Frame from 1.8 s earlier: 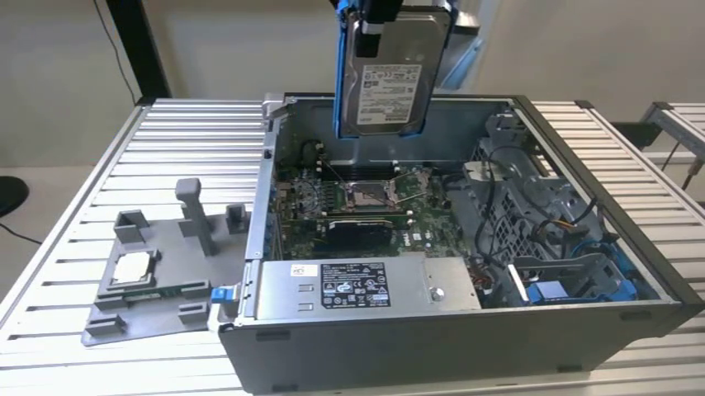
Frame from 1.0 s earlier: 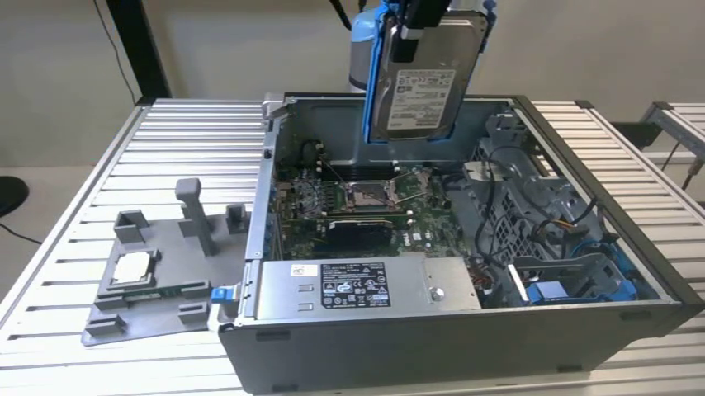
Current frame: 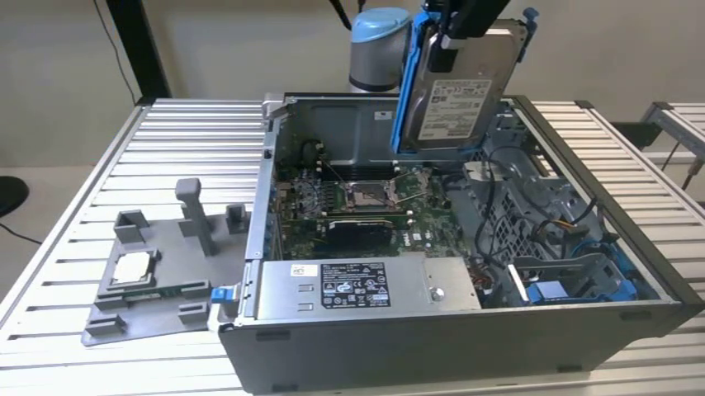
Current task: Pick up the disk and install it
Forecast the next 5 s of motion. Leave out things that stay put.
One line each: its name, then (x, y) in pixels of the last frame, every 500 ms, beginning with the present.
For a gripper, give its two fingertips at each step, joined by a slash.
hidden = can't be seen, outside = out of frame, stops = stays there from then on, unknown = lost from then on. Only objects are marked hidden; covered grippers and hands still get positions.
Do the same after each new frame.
hard disk in blue caddy: (458, 85) (471, 89) (485, 93) (497, 98) (508, 102) (517, 107) (530, 114) (539, 119) (549, 124) (558, 130) (565, 135)
gripper: (443, 61)/(443, 61) (456, 65)/(456, 65) (469, 70)/(469, 70) (482, 75)/(482, 75) (494, 80)/(494, 80) (504, 86)/(504, 86) (514, 91)/(514, 91) (524, 97)/(524, 97) (533, 103)/(533, 103) (543, 109)/(543, 109) (549, 116)/(549, 116)

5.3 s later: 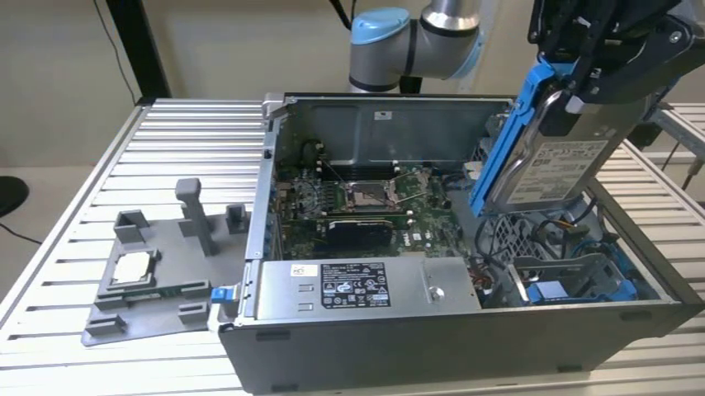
hard disk in blue caddy: (568, 139) (571, 141) (573, 144) (583, 144) (599, 145) (617, 149) (634, 159) (652, 173) stops
gripper: (552, 120)/(552, 120) (554, 123)/(554, 123) (555, 123)/(555, 123) (564, 123)/(564, 123) (586, 123)/(586, 123) (609, 127)/(609, 127) (630, 135)/(630, 135) (647, 151)/(647, 151) stops

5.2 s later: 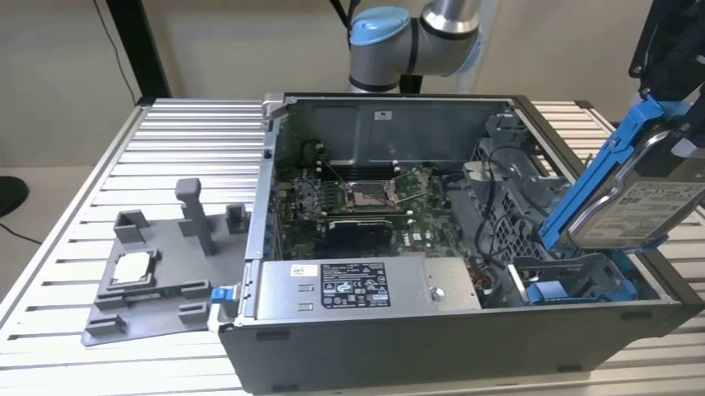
hard disk in blue caddy: (653, 178) (653, 178) (653, 179) (651, 180) (643, 185) (637, 192) (631, 199) (625, 207) (619, 213) (616, 217) (614, 219)
gripper: (645, 155)/(645, 155) (645, 155)/(645, 155) (645, 155)/(645, 155) (643, 156)/(643, 156) (633, 163)/(633, 163) (626, 170)/(626, 170) (621, 178)/(621, 178) (614, 186)/(614, 186) (609, 192)/(609, 192) (607, 195)/(607, 195) (605, 197)/(605, 197)

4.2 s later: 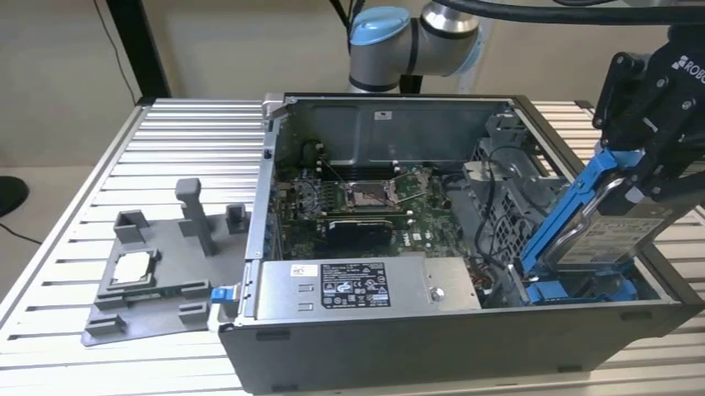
hard disk in blue caddy: (617, 216) (615, 218) (613, 219) (611, 221) (609, 225) (605, 229) (601, 233) (599, 237) (588, 251) (576, 267) (563, 284)
gripper: (608, 194)/(608, 194) (606, 195)/(606, 195) (604, 197)/(604, 197) (602, 200)/(602, 200) (599, 203)/(599, 203) (596, 208)/(596, 208) (592, 212)/(592, 212) (590, 216)/(590, 216) (586, 220)/(586, 220) (584, 222)/(584, 222) (571, 180)/(618, 254)

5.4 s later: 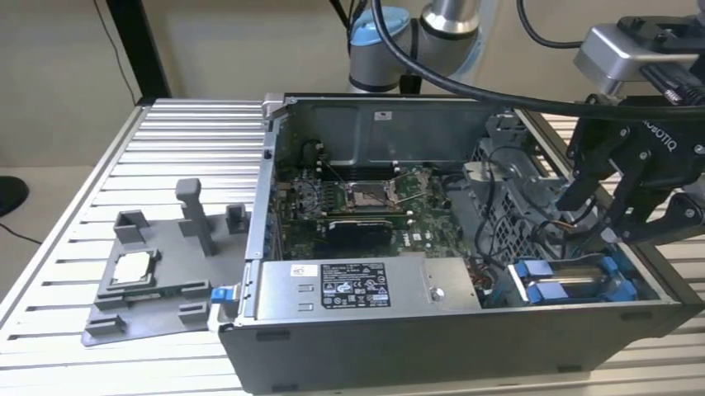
gripper: (571, 180)/(618, 254) (571, 180)/(617, 254) (569, 179)/(615, 252) (567, 176)/(611, 248) (569, 171)/(612, 243) (582, 170)/(626, 240) (595, 168)/(642, 237) (595, 167)/(641, 237) (594, 167)/(641, 236) (594, 167)/(640, 236) (591, 171)/(636, 240)

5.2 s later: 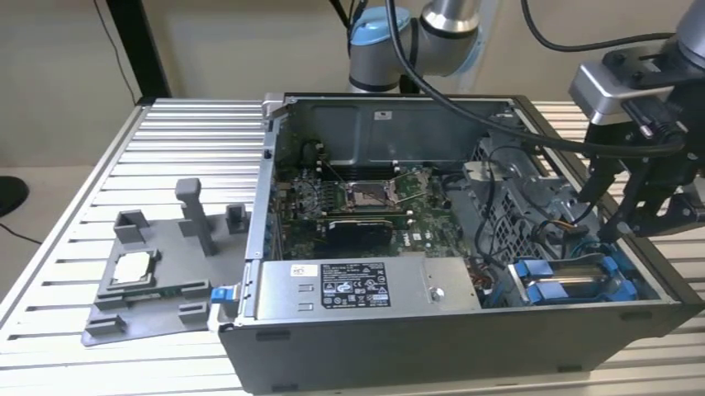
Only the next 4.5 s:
gripper: (589, 173)/(633, 242) (584, 179)/(626, 247) (577, 185)/(617, 253) (574, 189)/(613, 257) (572, 191)/(611, 259) (571, 192)/(609, 260) (571, 192)/(609, 260) (571, 192)/(609, 260) (579, 218)/(588, 235) (581, 227)/(581, 227)

